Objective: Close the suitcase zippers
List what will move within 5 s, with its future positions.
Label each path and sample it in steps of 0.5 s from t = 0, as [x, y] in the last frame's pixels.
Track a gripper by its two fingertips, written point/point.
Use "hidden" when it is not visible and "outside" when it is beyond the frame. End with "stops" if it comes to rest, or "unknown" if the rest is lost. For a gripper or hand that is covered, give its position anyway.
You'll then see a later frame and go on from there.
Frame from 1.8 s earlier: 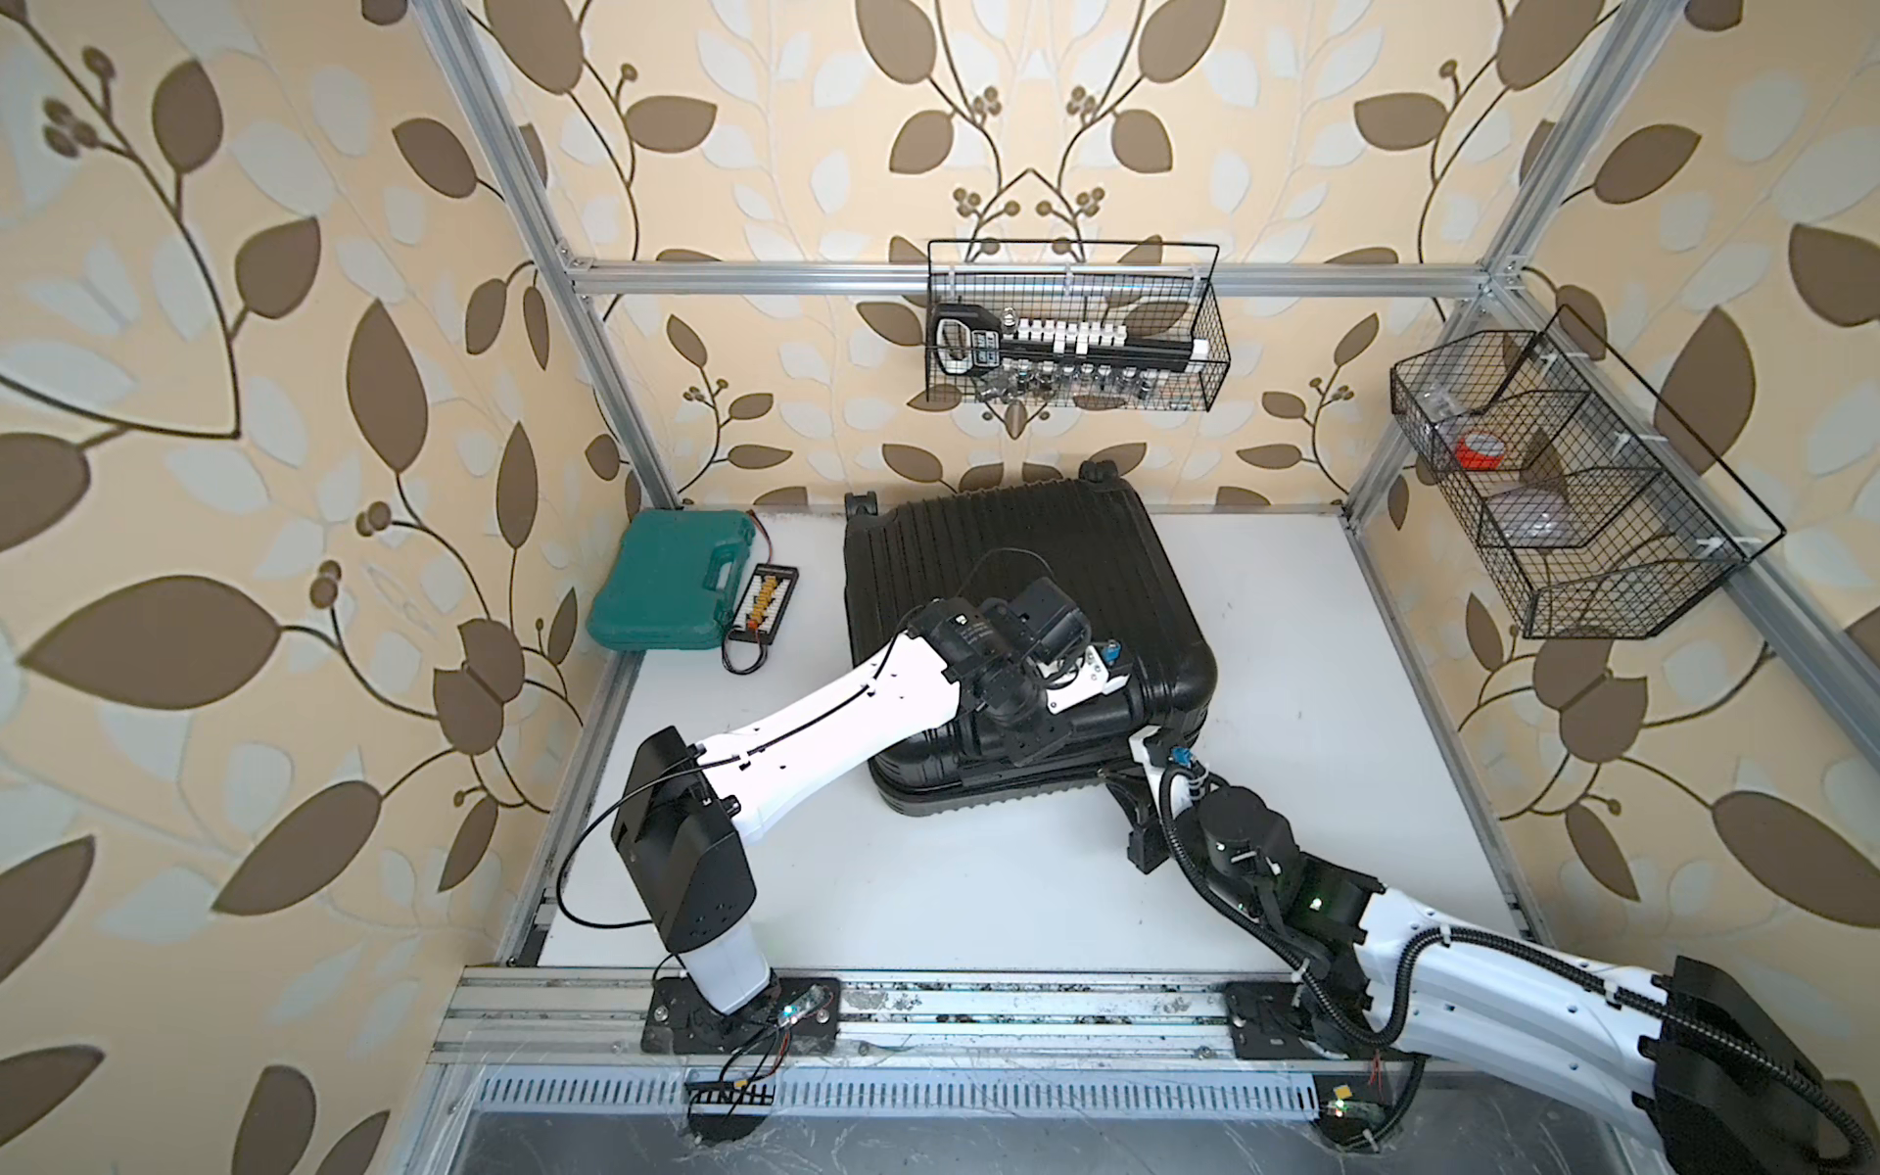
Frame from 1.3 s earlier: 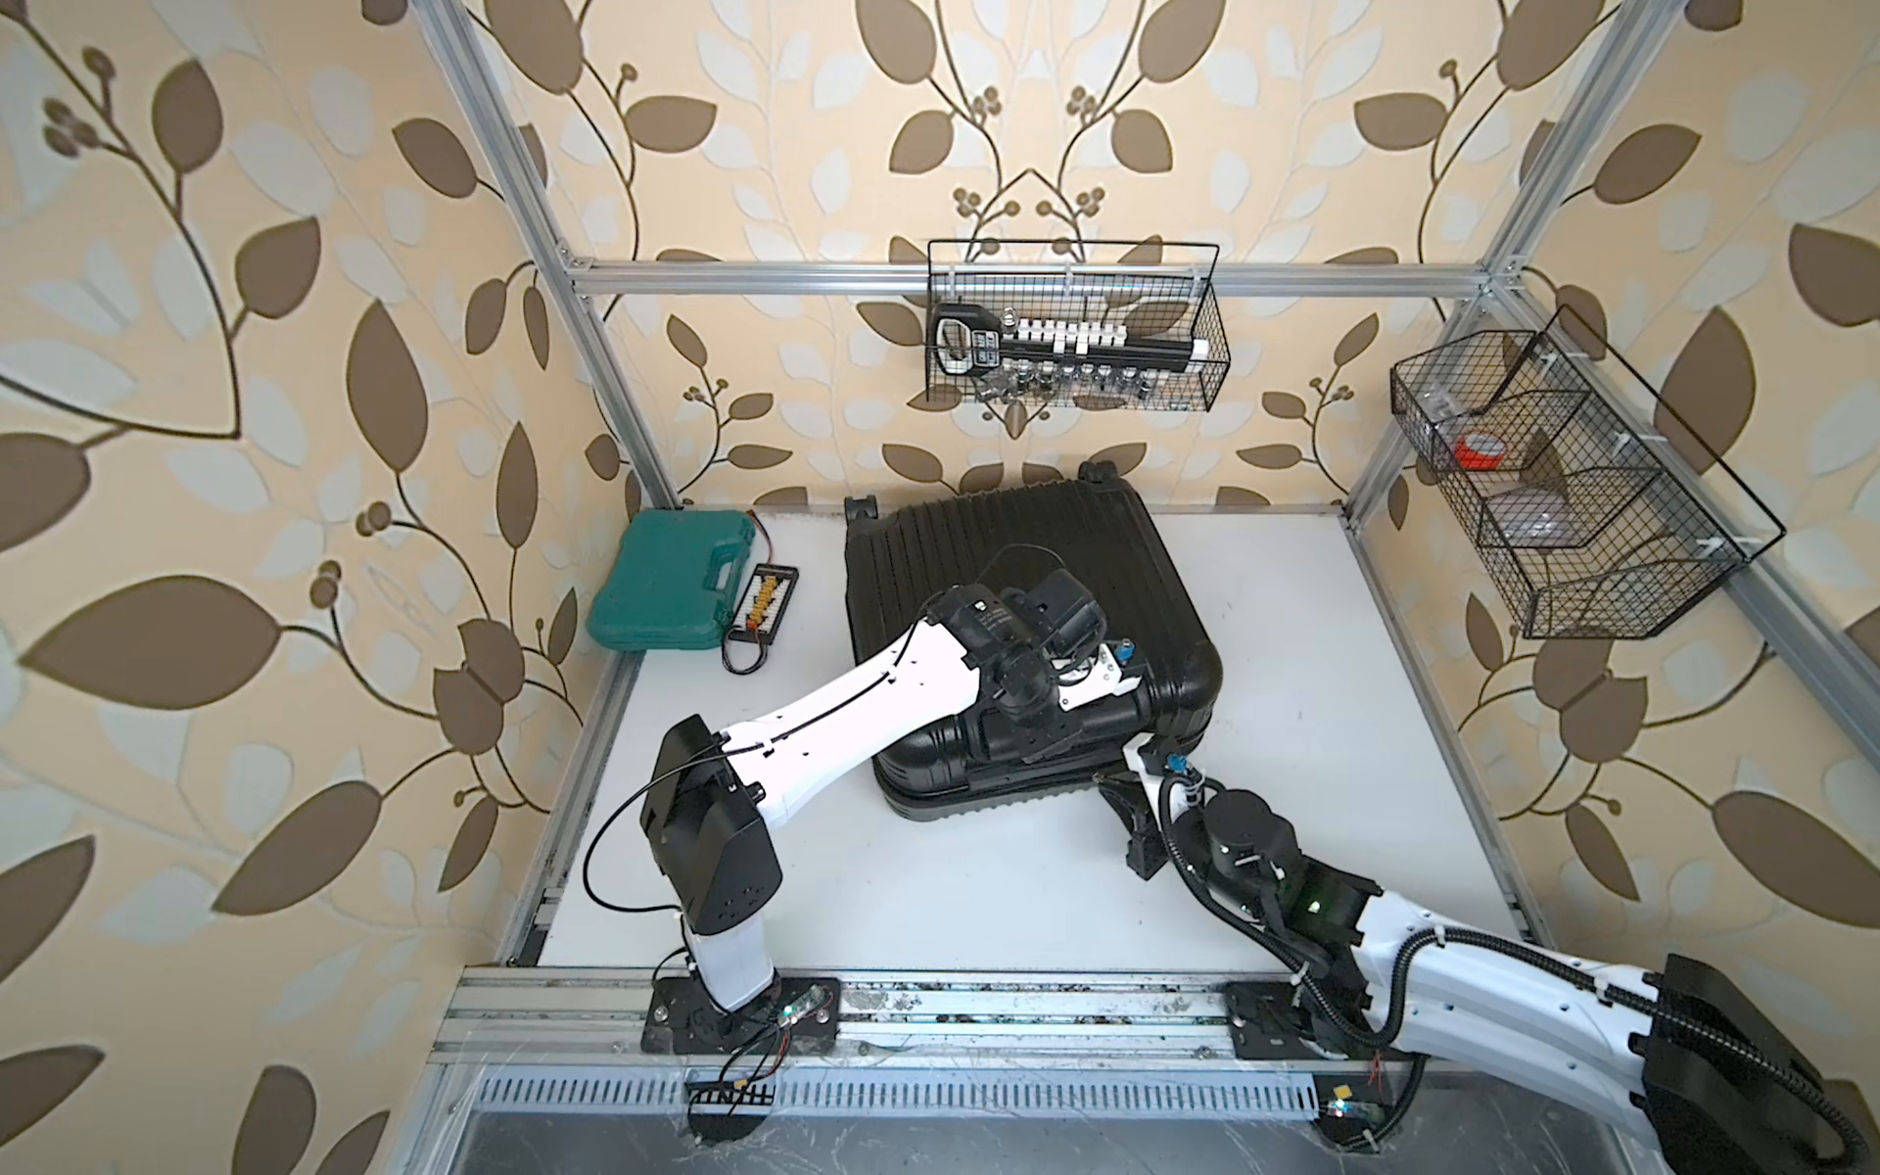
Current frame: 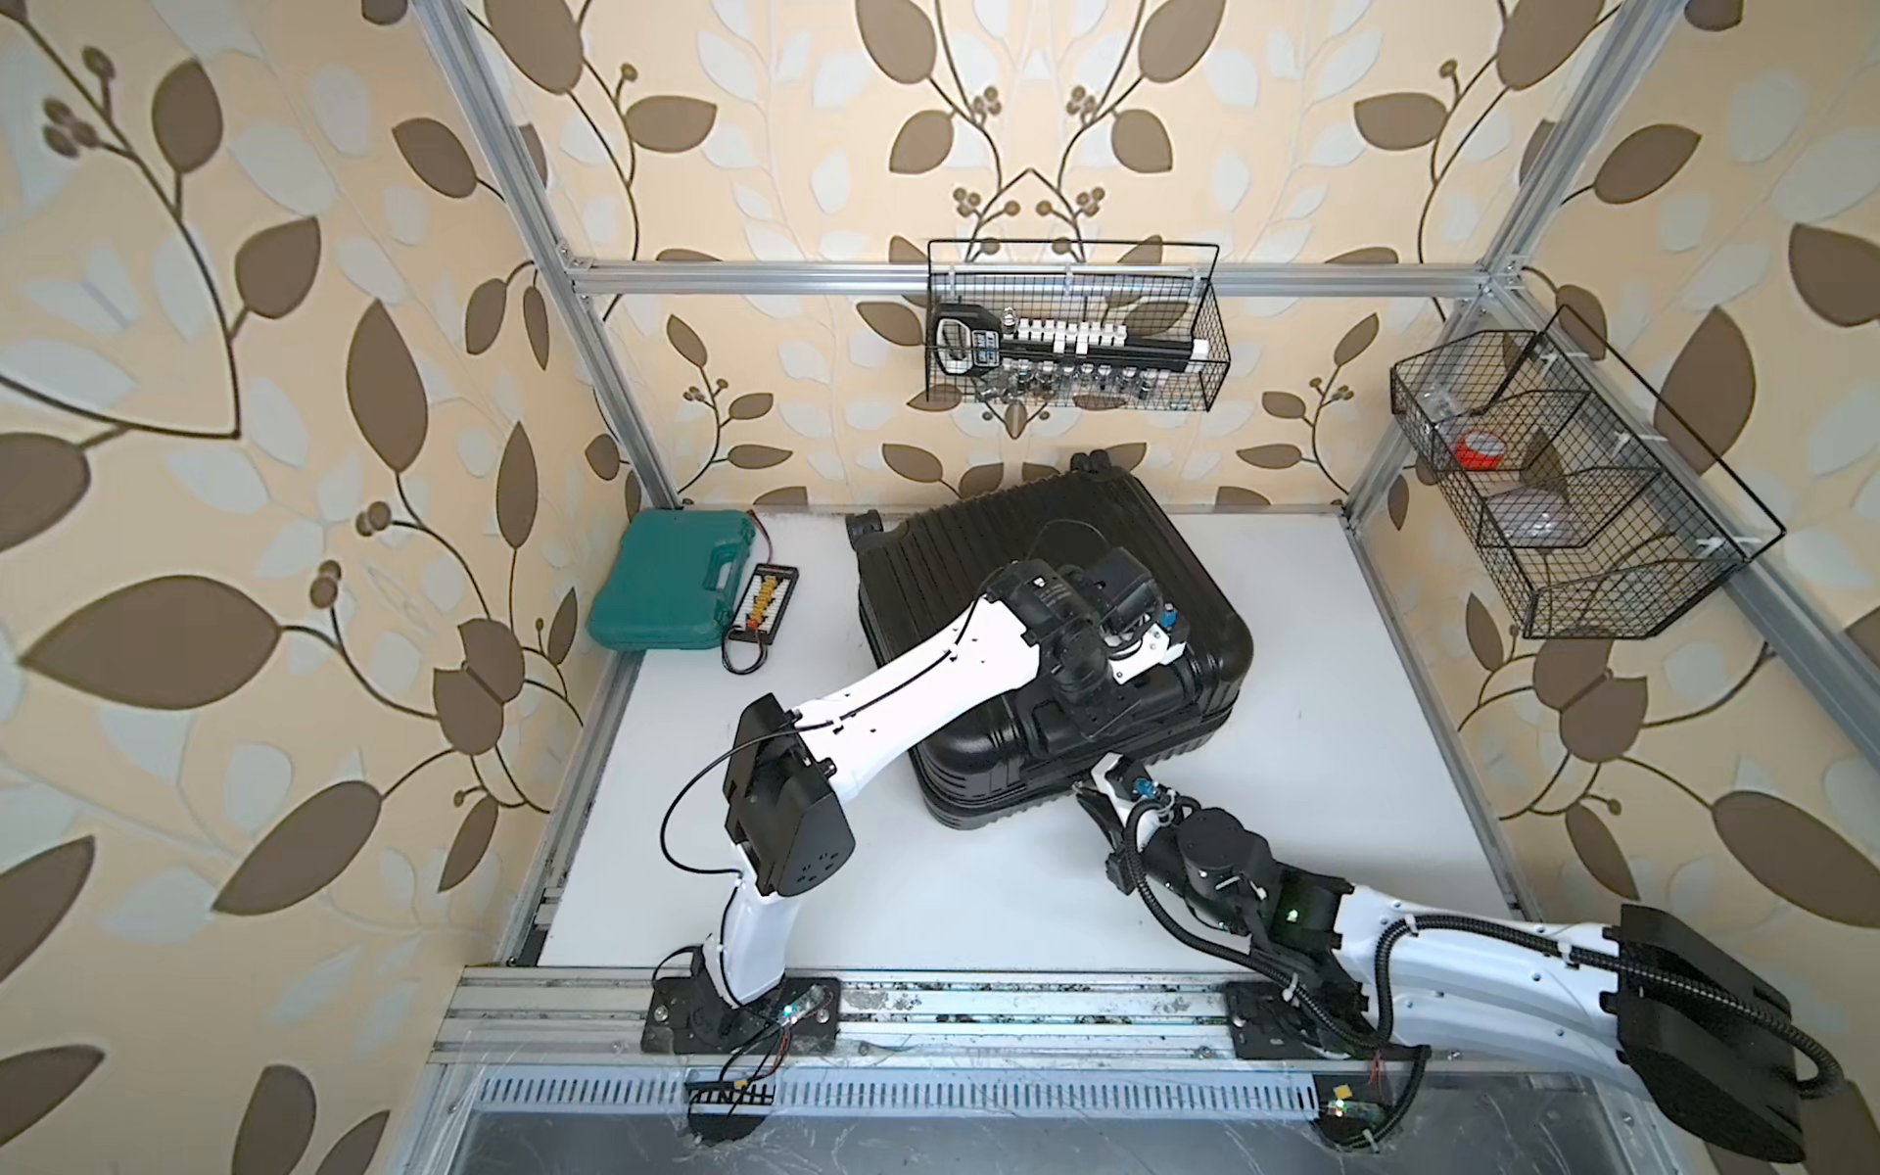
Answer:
black hard-shell suitcase: [1049, 643] [1066, 632] [1066, 633] [1063, 640] [1069, 642] [1073, 640] [1075, 635] [1040, 618] [1004, 611] [987, 611] [987, 611]
robot's left gripper: [1100, 703]/[1114, 719] [1148, 667]/[1164, 681] [1156, 665]/[1173, 676] [1173, 605]/[1220, 629] [1070, 529]/[1127, 551] [881, 491]/[924, 493] [890, 533]/[921, 540] [844, 584]/[873, 590] [803, 640]/[847, 649] [898, 616]/[945, 670] [1001, 649]/[1017, 721]
robot's right gripper: [1075, 800]/[1076, 799] [1044, 826]/[1045, 825] [1036, 828]/[1037, 827] [1040, 835]/[1041, 834] [1056, 839]/[1057, 838] [1068, 834]/[1068, 833] [1082, 826]/[1083, 825] [1114, 776]/[1115, 775] [1131, 724]/[1132, 724] stops

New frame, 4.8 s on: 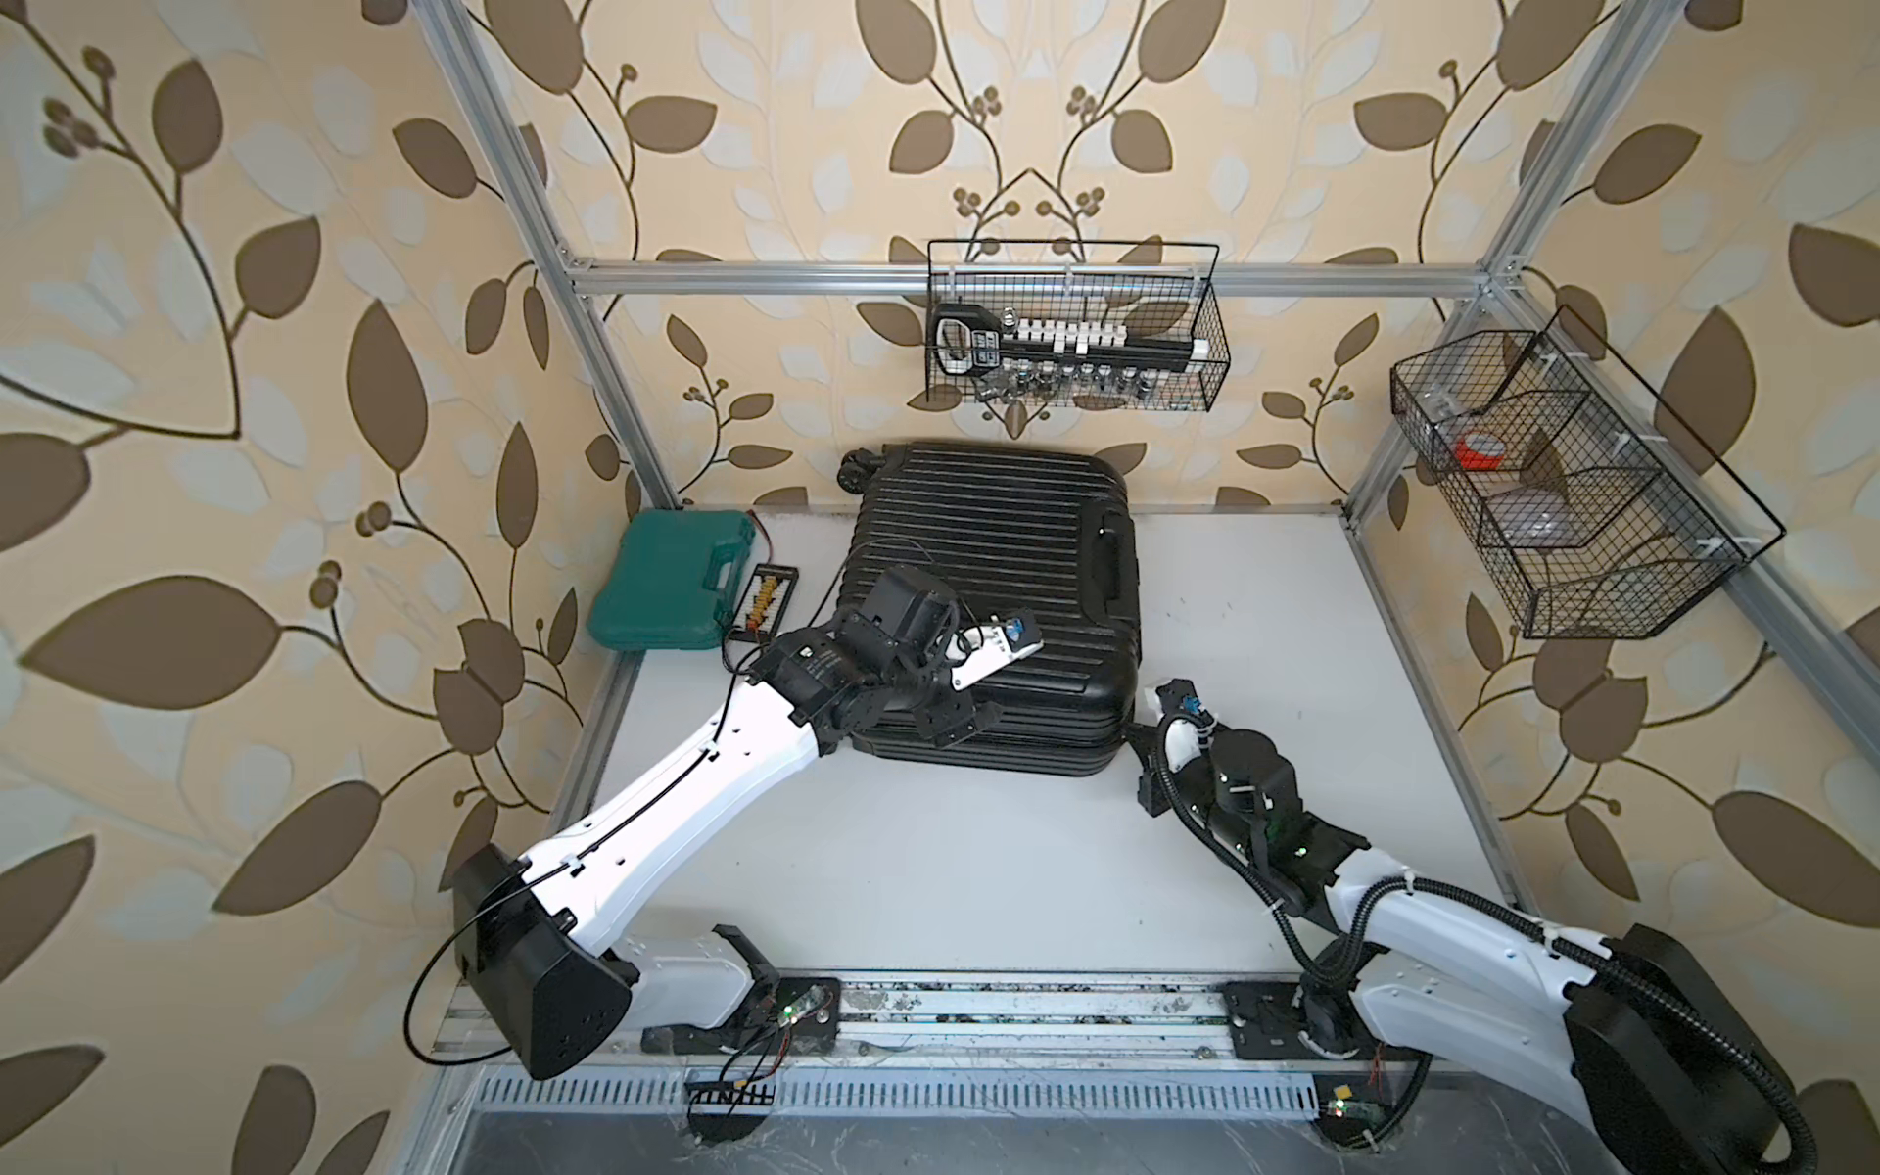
black hard-shell suitcase: [987, 611] [987, 611] [989, 610] [995, 608] [996, 605] [996, 608] [996, 608] [999, 608] [1009, 608] [1046, 616] [1054, 617]
robot's left gripper: [969, 643]/[996, 710] [1036, 644]/[1041, 717] [1068, 633]/[1071, 706] [1074, 630]/[1085, 703] [1081, 626]/[1097, 697] [954, 513]/[1029, 560] [780, 586]/[844, 570] [805, 645]/[846, 635] [824, 658]/[861, 649] [871, 670]/[904, 664] [882, 676]/[915, 671]
robot's right gripper: [1125, 730]/[1126, 729] [1126, 732]/[1127, 731] [1136, 741]/[1137, 740] [1135, 756]/[1135, 755] [1122, 762]/[1122, 761] stops

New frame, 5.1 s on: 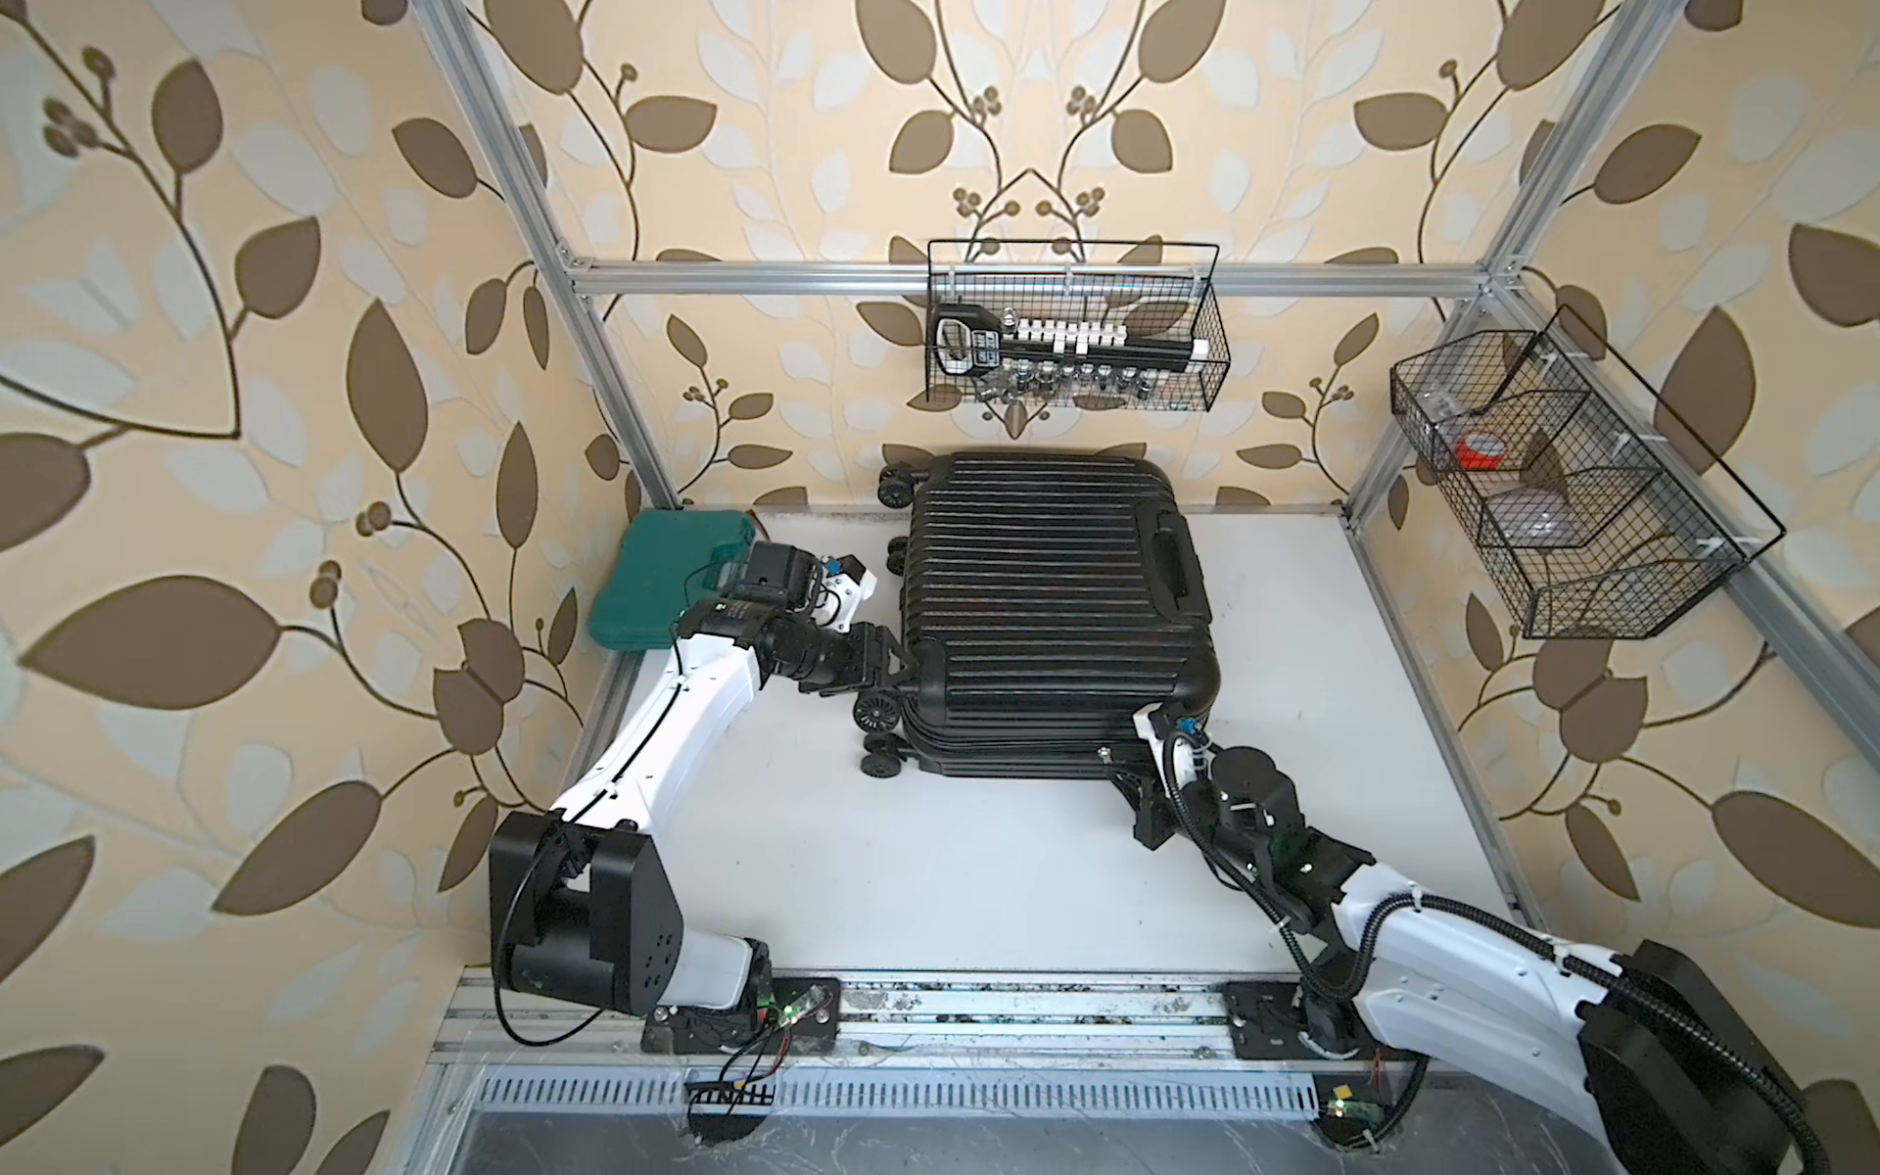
robot's left gripper: [882, 676]/[915, 671] [883, 675]/[916, 671] [885, 675]/[917, 670] [902, 692]/[935, 681] [938, 711]/[971, 701] [953, 720]/[986, 709] [925, 697]/[976, 694] [818, 593]/[872, 605] [858, 515]/[898, 545] [878, 523]/[903, 555] [881, 564]/[897, 595]
robot's right gripper: [1107, 768]/[1109, 767] [1097, 765]/[1105, 760] [1103, 757]/[1104, 757] [1082, 763]/[1082, 762] [1049, 784]/[1049, 783] [1014, 801]/[1015, 801] [1031, 795]/[1032, 795] [1073, 781]/[1074, 780] stops

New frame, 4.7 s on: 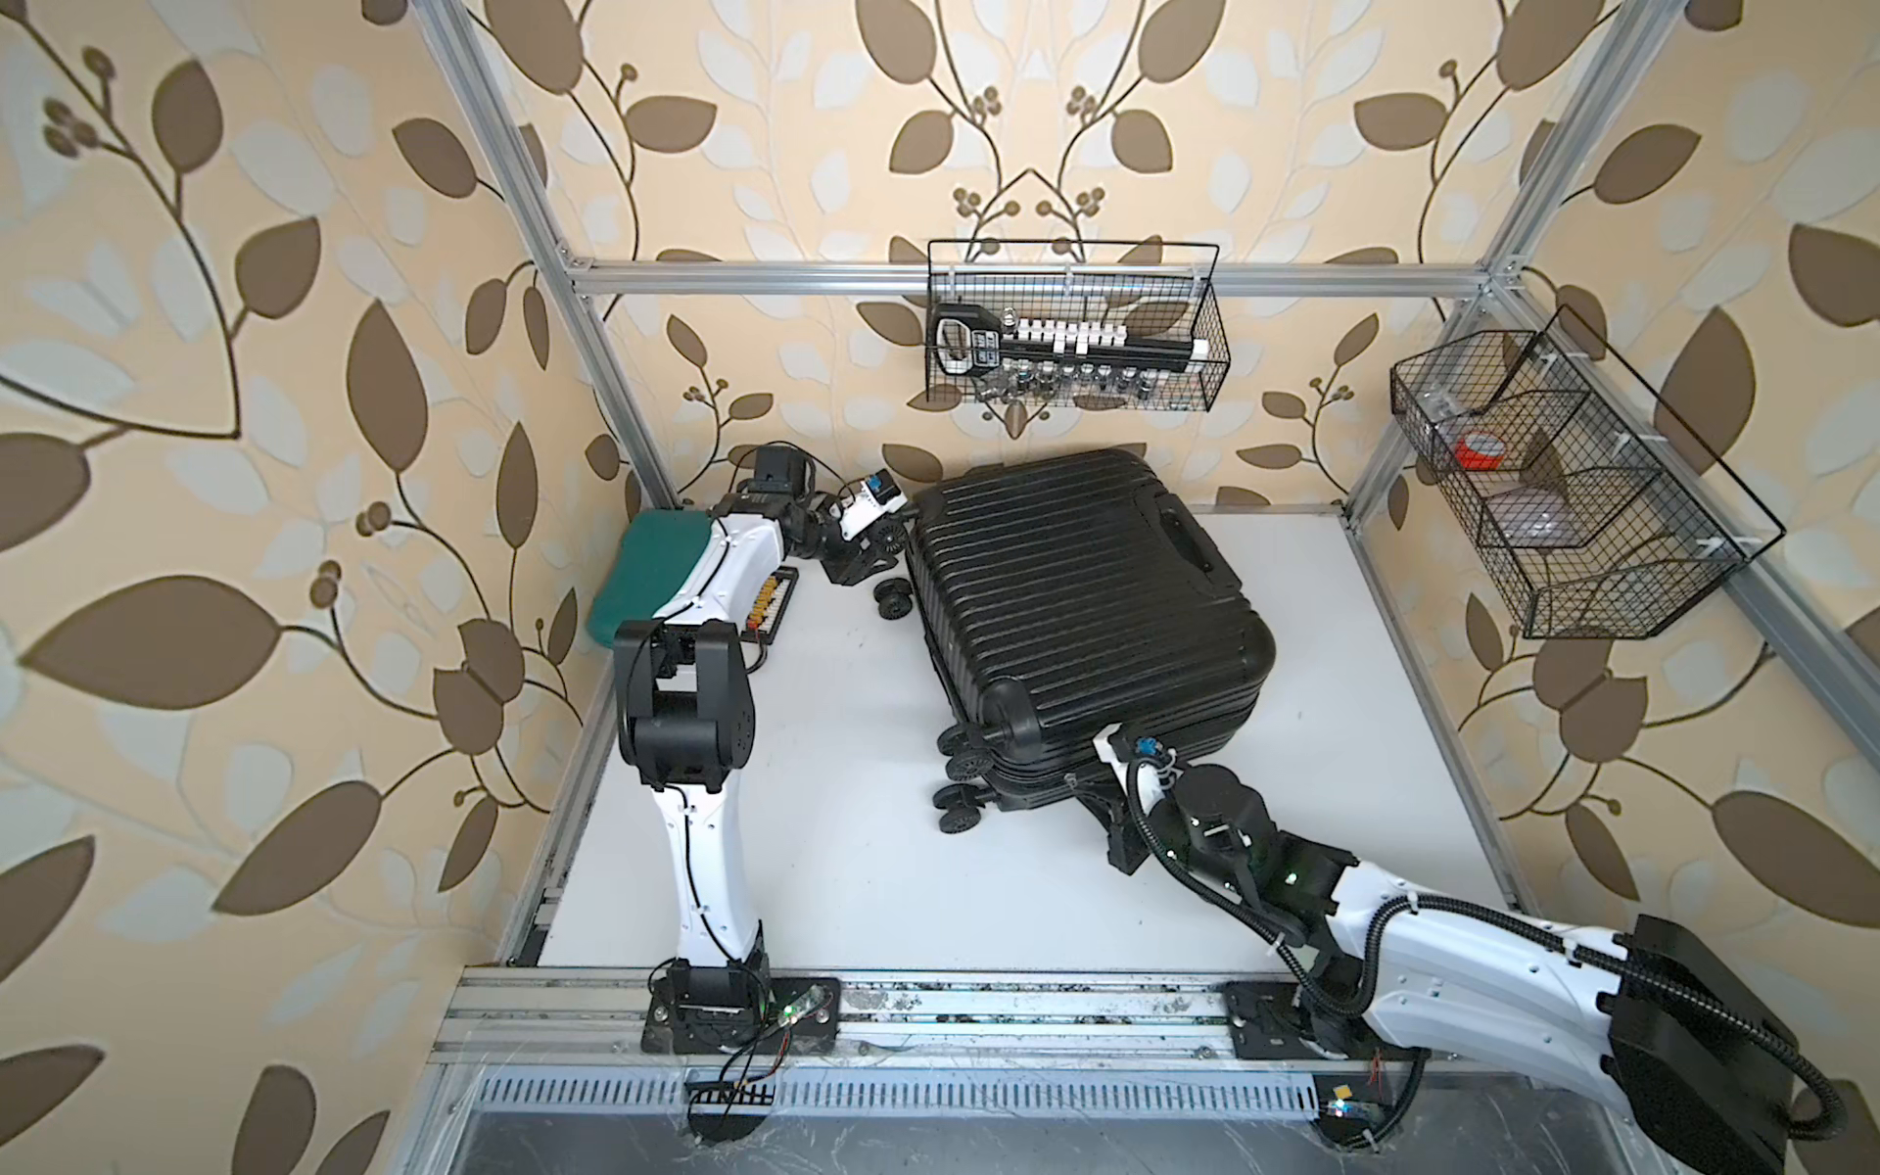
black hard-shell suitcase: [1081, 629] [1081, 629] [1081, 629] [1081, 629] [1081, 629] [1083, 629] [1064, 616] [1039, 612] [999, 606] stops
robot's left gripper: [881, 533]/[898, 563] [877, 560]/[903, 597] [846, 522]/[881, 556] [866, 509]/[895, 546] [883, 519]/[900, 557] [885, 528]/[901, 550] [851, 577]/[878, 586] [843, 629]/[873, 629] [827, 683]/[856, 674] [851, 697]/[876, 685] [862, 701]/[886, 690]
robot's right gripper: [1077, 790]/[1077, 790] [1078, 793]/[1079, 793] [1081, 791]/[1081, 790] [1082, 794]/[1083, 793] [1082, 796]/[1082, 795] [1083, 795]/[1084, 795] [1092, 793]/[1093, 793] [1096, 790]/[1097, 789] [1100, 762]/[1101, 762] [1116, 740]/[1116, 740] [1126, 737]/[1126, 737]

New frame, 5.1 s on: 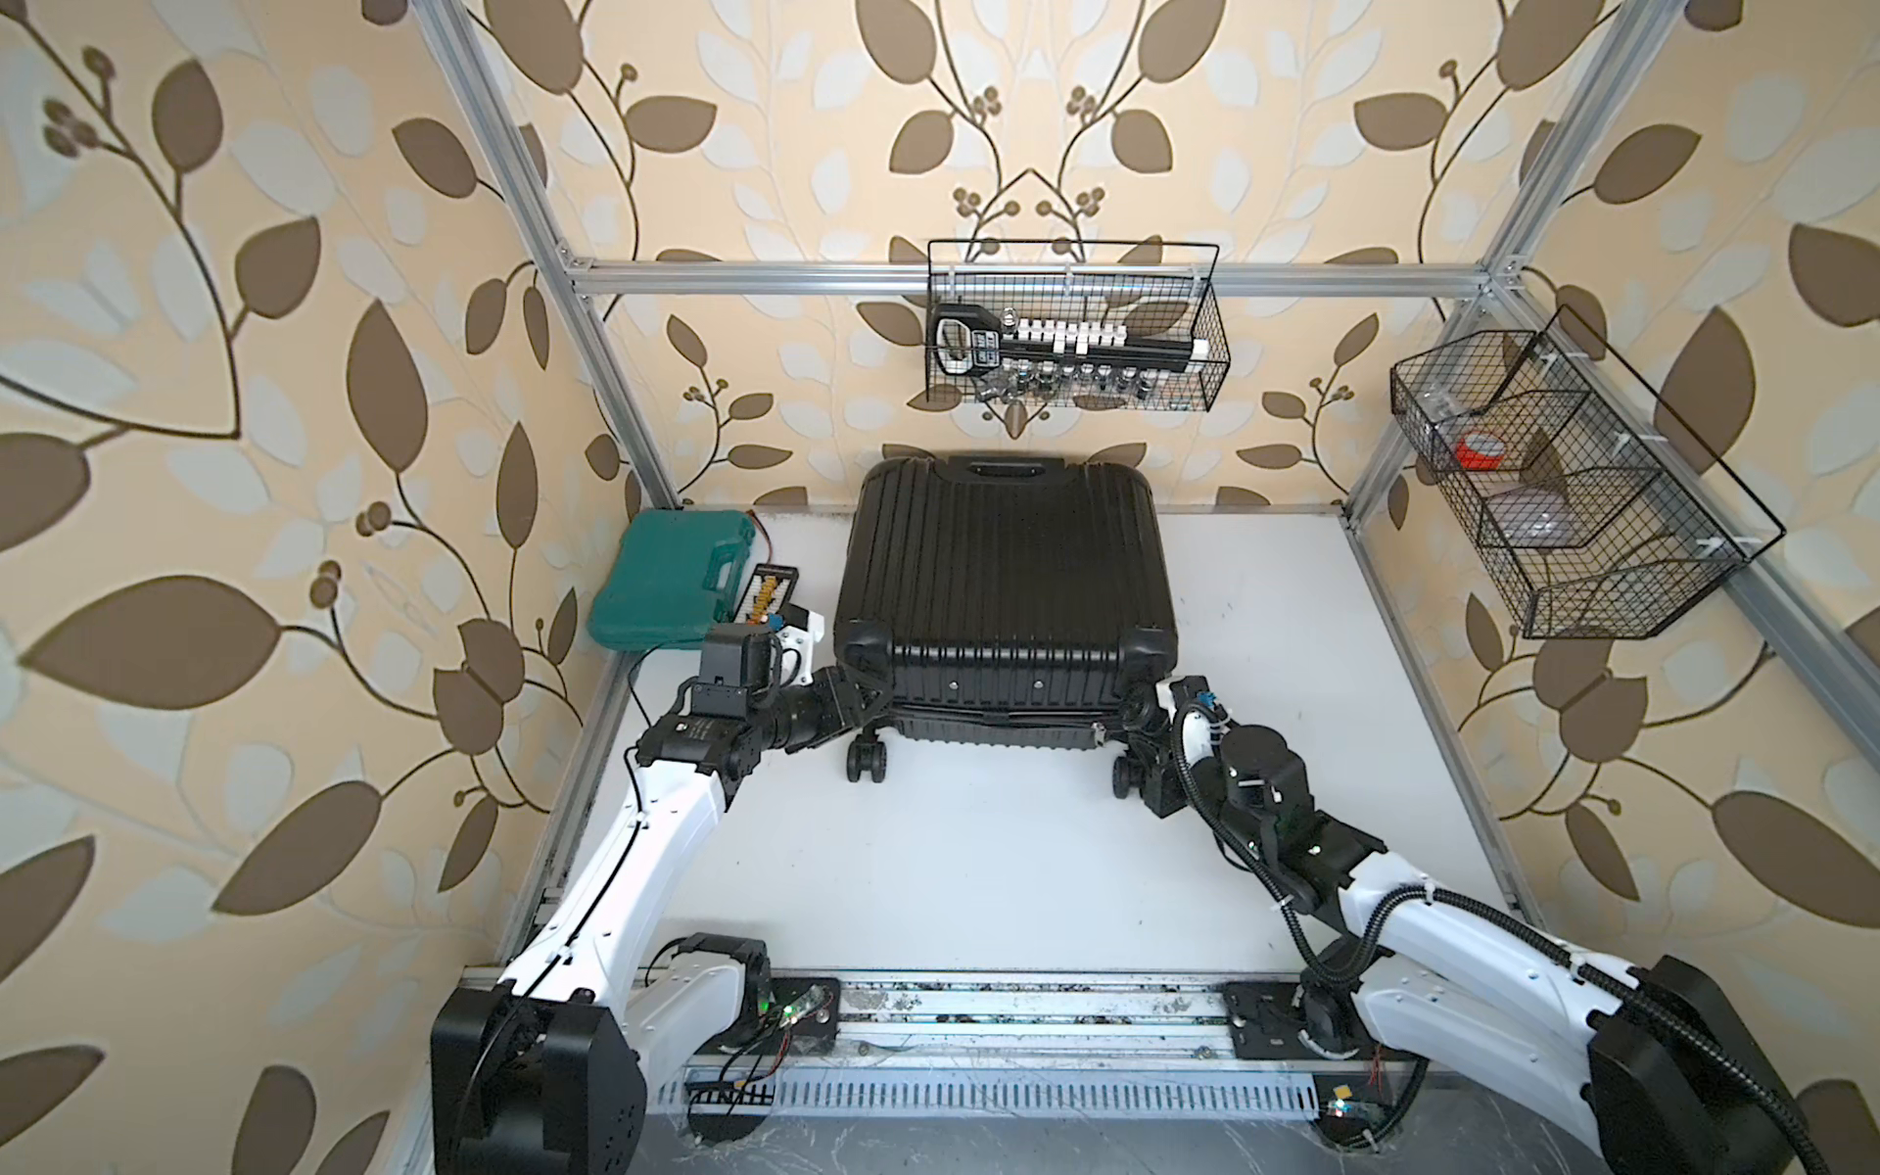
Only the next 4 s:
robot's left gripper: [866, 703]/[889, 692] [885, 712]/[921, 700] [829, 674]/[892, 669] [695, 664]/[773, 626] [692, 704]/[767, 677] [740, 695]/[812, 688] [767, 691]/[836, 690] stops
robot's right gripper: [1130, 735]/[1131, 735] [1158, 725]/[1180, 721] [1215, 710]/[1255, 720] [1254, 697]/[1304, 714] [1285, 680]/[1342, 700] [1264, 671]/[1326, 686] [1241, 666]/[1303, 674] [1227, 668]/[1300, 675] [1226, 669]/[1300, 676]

